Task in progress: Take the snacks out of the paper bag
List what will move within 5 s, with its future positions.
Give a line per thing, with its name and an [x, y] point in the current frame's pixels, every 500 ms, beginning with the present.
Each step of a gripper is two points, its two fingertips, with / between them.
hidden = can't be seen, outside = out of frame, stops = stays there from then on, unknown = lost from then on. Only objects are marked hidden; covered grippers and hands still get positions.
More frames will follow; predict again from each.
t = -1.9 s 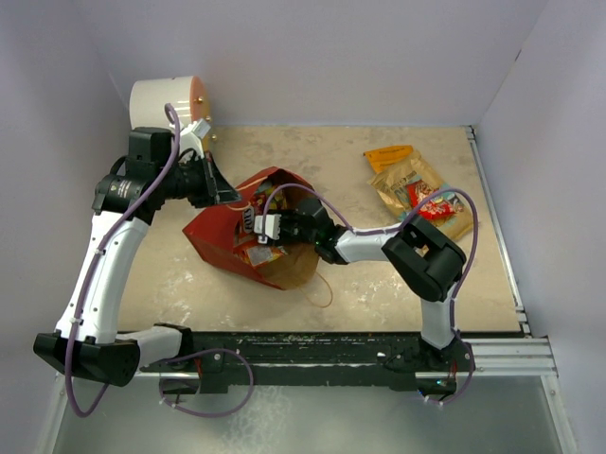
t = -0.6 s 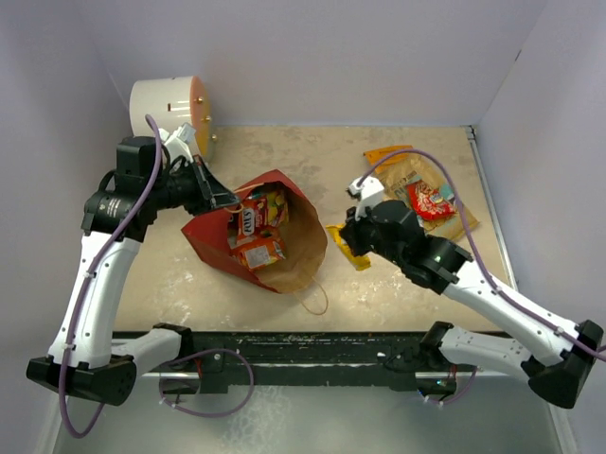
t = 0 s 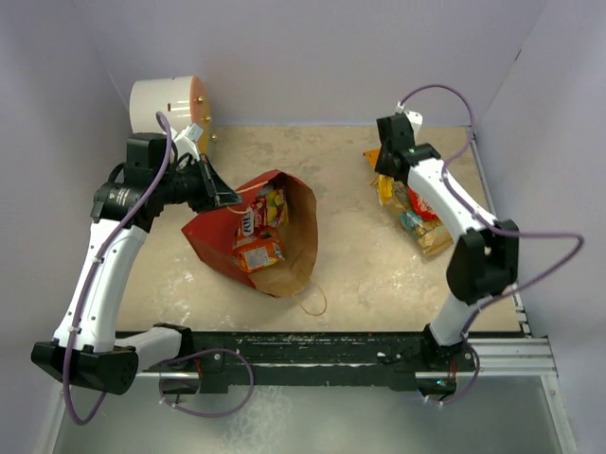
small yellow snack packet: [385, 184] [396, 186] [401, 187] stops
Fox's candy bag: [261, 214] [261, 214] [261, 214] [261, 214] [260, 215] [259, 216] [258, 214] [258, 213] [258, 213] [265, 220] [287, 219]
robot's left gripper: [242, 199]/[242, 199] [243, 197]/[243, 197] [244, 194]/[244, 194] [246, 194]/[246, 194] [244, 188]/[244, 188] [237, 182]/[237, 182] [236, 180]/[236, 180] [237, 181]/[237, 181] [236, 181]/[236, 181] [232, 182]/[232, 182] [233, 185]/[233, 185]
robot's right gripper: [388, 169]/[388, 169] [399, 166]/[402, 167] [380, 155]/[397, 160] [316, 216]/[333, 212] [291, 230]/[302, 213] [264, 236]/[262, 212] [260, 229]/[256, 200] [252, 229]/[247, 200] [250, 217]/[249, 213] [258, 220]/[258, 220] [277, 220]/[277, 220]

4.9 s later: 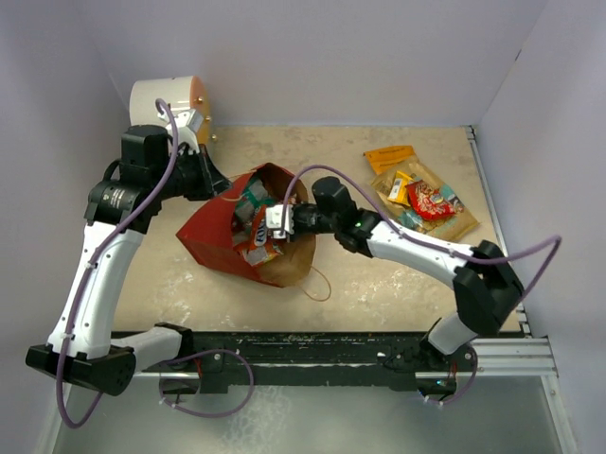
Fox's candy bag: [274, 224] [323, 206] [371, 189] [392, 163] [385, 165] [379, 167] stops
orange snack bag: [259, 251] [259, 251] [259, 252] [259, 252] [258, 252] [256, 253] [251, 257] [251, 258] [250, 258] [249, 259] [259, 262]
teal snack pouch: [252, 204] [256, 208] [259, 212] [260, 213] [259, 213] [259, 215] [260, 220] stops
robot's left gripper: [232, 184]/[232, 184] [236, 189]/[236, 189] [239, 191]/[239, 191] [241, 188]/[241, 188] [237, 191]/[237, 191] [240, 206]/[240, 206] [239, 221]/[239, 221] [239, 218]/[239, 218] [234, 213]/[234, 213] [234, 211]/[234, 211] [231, 209]/[231, 209]
robot's right gripper: [270, 222]/[270, 222] [302, 204]/[302, 204] [384, 177]/[384, 177] [405, 158]/[405, 158] [407, 166]/[413, 177] [391, 190]/[407, 199] [329, 254]/[338, 236] [282, 282]/[281, 257] [275, 272]/[269, 249] [263, 263]/[260, 245] [260, 247]/[260, 247]

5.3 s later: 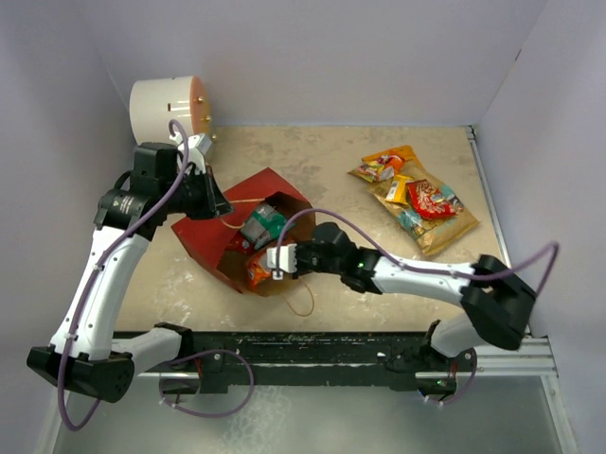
orange snack bag: [267, 264] [308, 228] [354, 186] [385, 162] [390, 170] [395, 179] [397, 182] stops
robot's left gripper: [233, 208]/[233, 208] [242, 211]/[242, 211] [241, 212]/[241, 212] [242, 208]/[242, 208] [243, 206]/[243, 206] [244, 205]/[244, 205] [247, 207]/[247, 207] [248, 206]/[248, 206] [249, 207]/[249, 207] [245, 208]/[245, 208] [241, 211]/[241, 211]
robot's right gripper: [281, 252]/[281, 252] [328, 234]/[328, 234] [381, 189]/[381, 189] [407, 160]/[407, 160] [410, 181]/[411, 181] [396, 178]/[420, 175] [347, 238]/[368, 223] [304, 283]/[309, 255] [290, 262]/[286, 235] [280, 249]/[273, 225] [269, 237]/[265, 225]

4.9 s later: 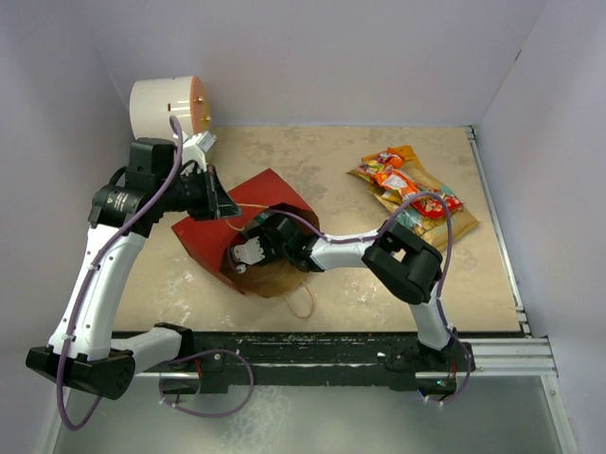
orange snack bag: [398, 183] [398, 183] [398, 183] [397, 183] [397, 184] [396, 184] [388, 191] [383, 197] [368, 205] [357, 213] [354, 216]
teal snack pouch: [262, 228] [261, 242] [262, 259] [302, 230] [346, 195] [390, 160] [384, 161] [362, 179] [333, 185] [324, 185] [322, 185]
robot's right gripper: [270, 239]/[266, 224] [271, 235]/[270, 232] [287, 261]/[287, 256] [335, 247]/[337, 242] [400, 174]/[405, 172] [397, 164]/[401, 162] [380, 174]/[384, 173] [362, 181]/[386, 171] [339, 214]/[363, 206] [312, 265]/[327, 239] [274, 287]/[278, 256]

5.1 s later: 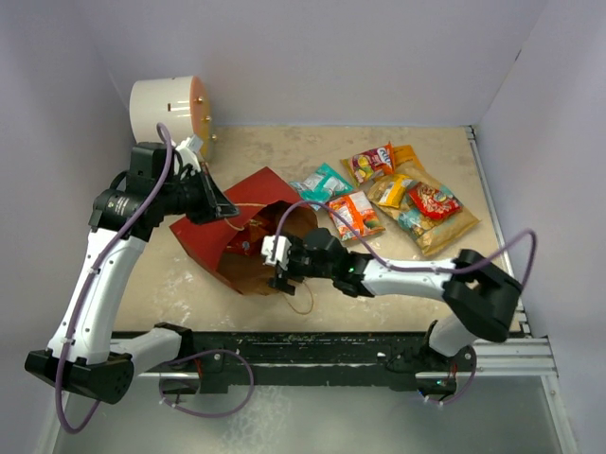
red paper bag: [248, 233] [247, 229] [243, 224] [237, 228] [237, 230] [236, 230] [236, 230] [240, 229] [245, 234] [249, 248] [254, 254]
red Doritos bag: [246, 231] [239, 230] [238, 227] [241, 231] [242, 236] [242, 236] [244, 234] [245, 235] [247, 242] [254, 256] [280, 255]
robot's left gripper: [239, 211]/[239, 211] [237, 212]/[237, 212] [234, 212]/[234, 212] [233, 210]/[233, 210] [233, 205]/[233, 205] [238, 207]/[238, 207] [239, 199]/[239, 199] [241, 197]/[241, 197] [236, 196]/[236, 196] [231, 195]/[231, 195] [244, 191]/[244, 191]
robot's right gripper: [267, 282]/[272, 251] [246, 261]/[253, 232] [260, 240]/[264, 230] [265, 238]/[265, 238] [273, 256]/[273, 256] [266, 267]/[268, 249] [240, 265]/[236, 245] [230, 246]/[228, 233] [236, 236]/[236, 236] [252, 266]/[252, 266] [265, 247]/[265, 247]

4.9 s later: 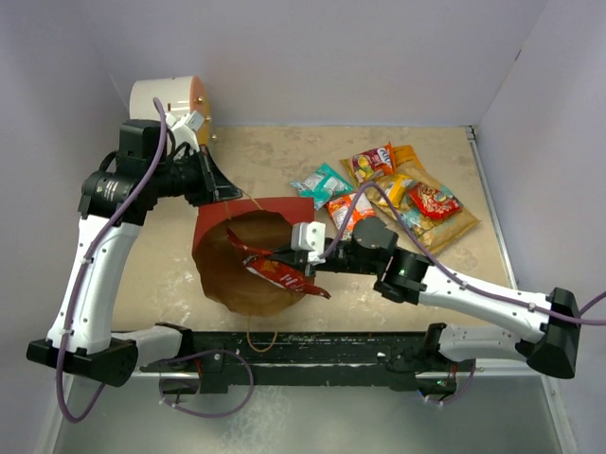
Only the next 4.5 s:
red paper bag: [253, 253] [265, 254] [286, 247] [284, 231] [263, 219] [252, 215] stops
red Doritos bag: [275, 266] [314, 186] [397, 160] [398, 203] [371, 214] [366, 209] [366, 217] stops
robot's left gripper: [242, 192]/[242, 192] [251, 183]/[251, 183] [265, 166]/[265, 166] [226, 170]/[226, 170] [206, 183]/[216, 177] [186, 176]/[209, 164] [172, 178]/[204, 163] [175, 165]/[212, 160] [181, 145]/[220, 150] [140, 171]/[180, 176]
robot's right gripper: [264, 253]/[264, 253] [319, 168]/[319, 168] [400, 130]/[400, 130] [390, 175]/[390, 175] [357, 187]/[357, 187] [342, 195]/[344, 194] [336, 195]/[356, 186] [347, 190]/[380, 182] [387, 193]/[425, 190] [474, 197]/[517, 192]

